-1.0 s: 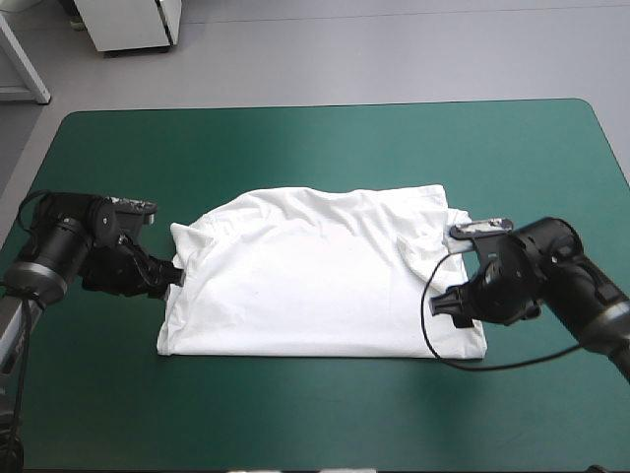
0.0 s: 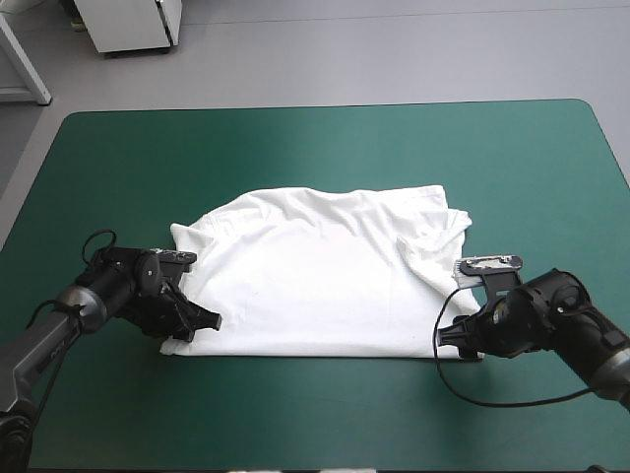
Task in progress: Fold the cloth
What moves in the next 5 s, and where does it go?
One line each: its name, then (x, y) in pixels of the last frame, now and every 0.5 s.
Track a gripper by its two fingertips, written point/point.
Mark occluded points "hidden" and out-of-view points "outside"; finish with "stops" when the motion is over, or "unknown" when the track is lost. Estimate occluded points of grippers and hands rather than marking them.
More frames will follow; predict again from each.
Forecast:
white cloth: (324, 275) (324, 275) (323, 269) (321, 249) (319, 219) (321, 213) (321, 213) (321, 213) (320, 212) (317, 211) (310, 205)
left gripper: (190, 341)/(174, 337) (189, 341)/(184, 341) (187, 328)/(183, 328) (181, 286)/(177, 286) (187, 217)/(183, 217) (196, 188)/(186, 188) (247, 185)/(236, 184) (301, 219)/(295, 219) (318, 228)/(313, 228) stops
right gripper: (462, 358)/(477, 359) (448, 352)/(459, 352) (452, 334)/(458, 334) (449, 282)/(455, 282) (430, 202)/(435, 202) (425, 172)/(435, 172) (450, 179)/(461, 182) (451, 192)/(461, 198) (434, 208)/(441, 220) (427, 217)/(431, 226) (417, 195)/(420, 200)

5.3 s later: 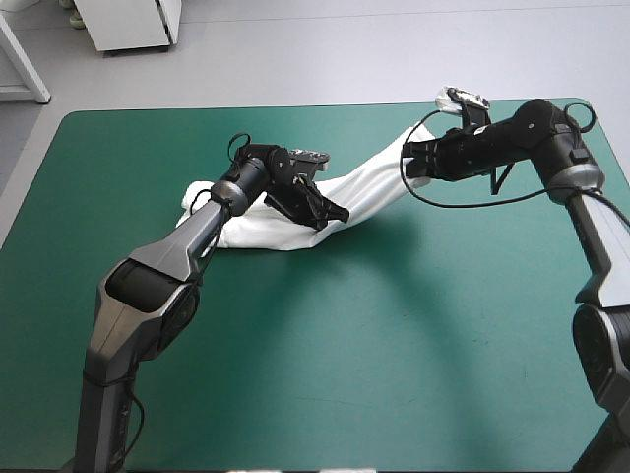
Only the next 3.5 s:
white cloth: (305, 200) (293, 202) (281, 204) (268, 208) (251, 218) (242, 225) (252, 225) (261, 226)
left gripper: (322, 230)/(317, 230) (273, 244)/(268, 243) (224, 258)/(218, 257) (184, 273)/(178, 272) (177, 290)/(171, 289) (172, 302)/(166, 301) (173, 299)/(167, 298) (174, 297)/(168, 296)
right gripper: (408, 172)/(411, 177) (353, 173)/(357, 178) (299, 173)/(303, 178) (263, 175)/(268, 179) (283, 182)/(292, 184) (300, 192)/(312, 192) (312, 212)/(320, 212) (322, 230)/(327, 231)

